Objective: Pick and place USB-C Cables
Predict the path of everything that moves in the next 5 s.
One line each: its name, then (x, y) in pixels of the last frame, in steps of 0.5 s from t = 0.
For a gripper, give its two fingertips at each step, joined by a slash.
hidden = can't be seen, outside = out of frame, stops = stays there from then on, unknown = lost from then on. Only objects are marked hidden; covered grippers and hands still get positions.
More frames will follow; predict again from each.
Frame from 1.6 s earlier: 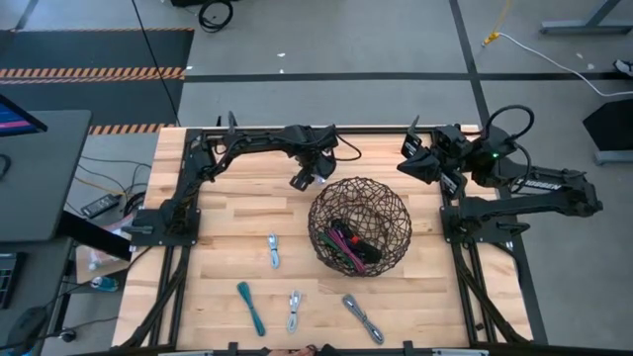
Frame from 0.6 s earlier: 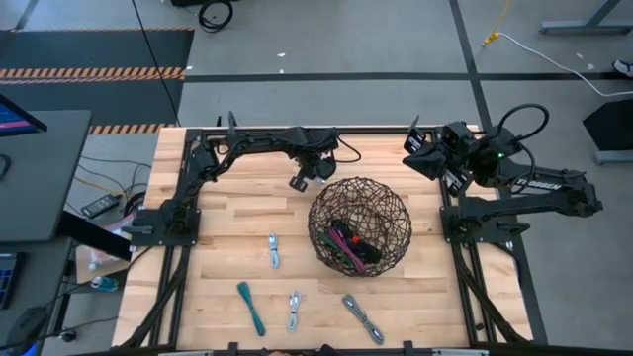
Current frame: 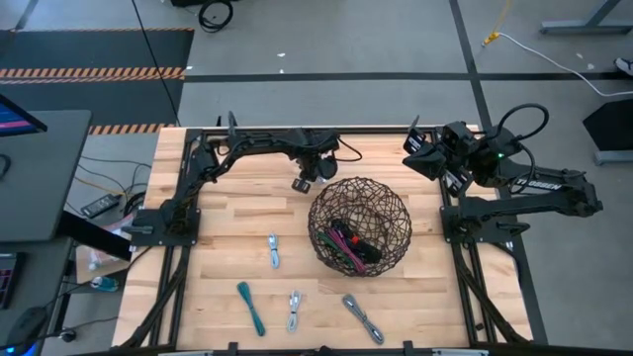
robot's left gripper: (318, 175)/(316, 179) (321, 171)/(316, 183) (324, 171)/(319, 182) (321, 165)/(316, 176) (307, 171)/(305, 182) (317, 168)/(314, 176) (321, 172)/(317, 180) (326, 170)/(321, 178) (326, 171)/(322, 177) (324, 172)/(324, 172) (324, 156)/(324, 156)
robot's right gripper: (405, 160)/(405, 160) (406, 164)/(406, 164) (405, 165)/(405, 164) (406, 165)/(406, 165) (406, 165)/(406, 165) (406, 166)/(406, 165) (406, 164)/(406, 164) (406, 164)/(406, 164) (406, 162)/(405, 162) (405, 162)/(405, 162) (382, 160)/(382, 160)

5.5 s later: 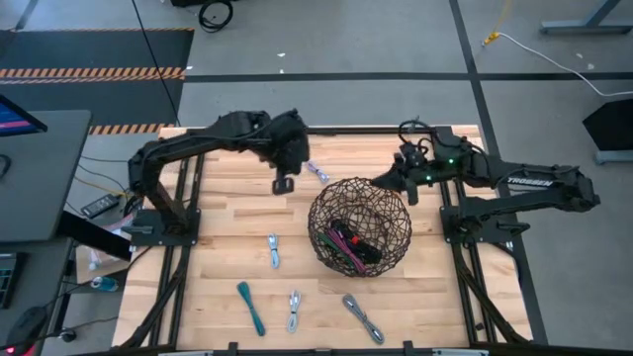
gray coiled cable: (363, 318) (363, 318) (363, 318) (363, 318) (363, 318) (363, 318) (363, 318) (362, 317) (363, 316) (354, 312) (334, 284)
robot's left gripper: (300, 173)/(300, 173) (288, 188)/(288, 188) stops
robot's right gripper: (369, 182)/(369, 182) (377, 244)/(377, 244) (373, 312)/(373, 312) (387, 346)/(388, 345) (375, 341)/(382, 335) (377, 351)/(387, 344) (375, 352)/(385, 345) (372, 339)/(382, 333) (373, 338)/(380, 334) (373, 337)/(375, 336) (344, 304)/(344, 304)

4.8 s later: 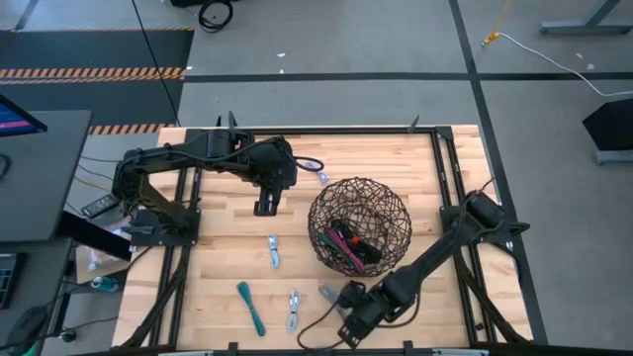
gray coiled cable: (339, 307) (325, 251) (350, 227) (354, 221) stops
robot's left gripper: (289, 188)/(289, 188) (288, 188)/(288, 188) (290, 187)/(290, 187) (290, 172)/(290, 172) (289, 165)/(289, 166) (296, 152)/(296, 154) (299, 142)/(300, 152) (303, 147)/(302, 156) (317, 147)/(314, 155) (318, 167)/(314, 174) (322, 170)/(318, 177)
robot's right gripper: (352, 327)/(353, 327) (336, 273)/(336, 272) (378, 235)/(378, 235) (379, 232)/(379, 232) (368, 230)/(369, 223) (371, 198)/(374, 188) (380, 141)/(385, 130) (386, 118)/(392, 108) (381, 120)/(386, 110) stops

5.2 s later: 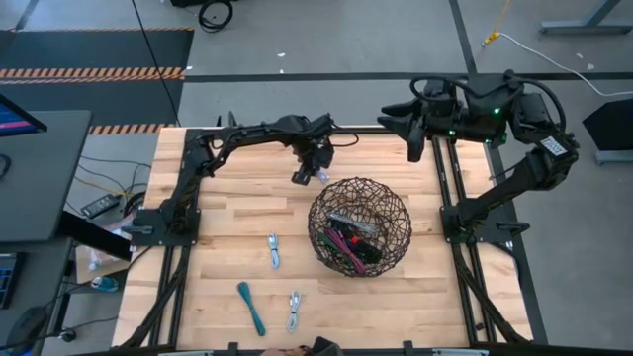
robot's left gripper: (320, 169)/(317, 176) (321, 167)/(318, 174) (321, 166)/(317, 173) (323, 170)/(320, 176) (322, 170)/(320, 176) (341, 182)/(339, 186) (320, 175)/(319, 180) (320, 173)/(318, 178) (327, 169)/(325, 174) stops
robot's right gripper: (378, 120)/(383, 111) (378, 118)/(382, 110) (377, 121)/(381, 112) (377, 122)/(380, 114) (376, 127)/(378, 117) (371, 132)/(373, 123) (370, 137)/(372, 128) stops

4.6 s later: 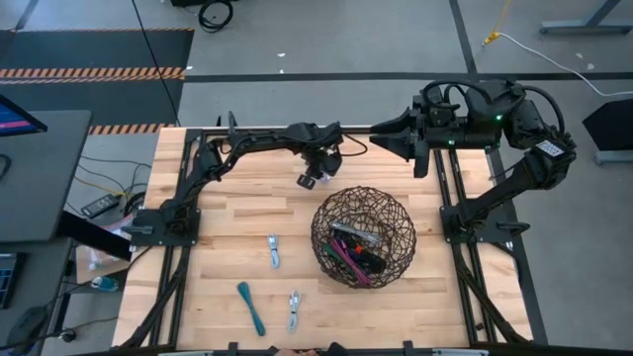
robot's left gripper: (327, 172)/(324, 177) (326, 173)/(324, 177) (326, 172)/(326, 172) (329, 170)/(325, 179) (328, 173)/(324, 182) (319, 180)/(316, 189) (324, 177)/(325, 186) (330, 173)/(331, 182) (327, 177)/(328, 182) (321, 181)/(321, 181) (315, 176)/(316, 177)
robot's right gripper: (371, 139)/(372, 130) (371, 137)/(372, 128) (371, 135)/(372, 126) (371, 136)/(371, 127) (372, 141)/(372, 132) (372, 143)/(372, 134) (373, 149)/(372, 140) (373, 150)/(373, 140) (373, 150)/(373, 140) (374, 153)/(373, 144) (375, 161)/(373, 150)

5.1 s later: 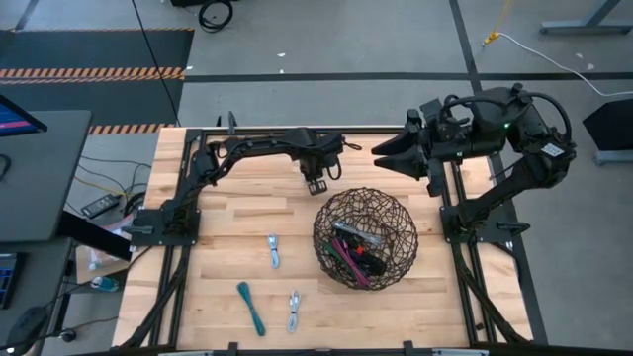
lavender coiled cable: (312, 174) (312, 174) (312, 174) (312, 173) (319, 173) (326, 173) (334, 173) (357, 208) (366, 236) (368, 241) (369, 242)
robot's left gripper: (315, 176)/(315, 177) (309, 174)/(311, 181) (305, 175)/(308, 185) (307, 178)/(310, 187) (309, 181)/(310, 182) (308, 166)/(308, 168) (320, 171)/(320, 173) (346, 210)/(346, 212) (349, 235)/(348, 237) (354, 241)/(353, 243) (356, 237)/(351, 246)
robot's right gripper: (376, 163)/(373, 152) (380, 175)/(375, 164) (382, 178)/(376, 167) (382, 177)/(376, 167) (382, 177)/(376, 166) (382, 178)/(376, 167) (380, 172)/(375, 160) (396, 123)/(395, 111) (393, 121)/(393, 109) stops

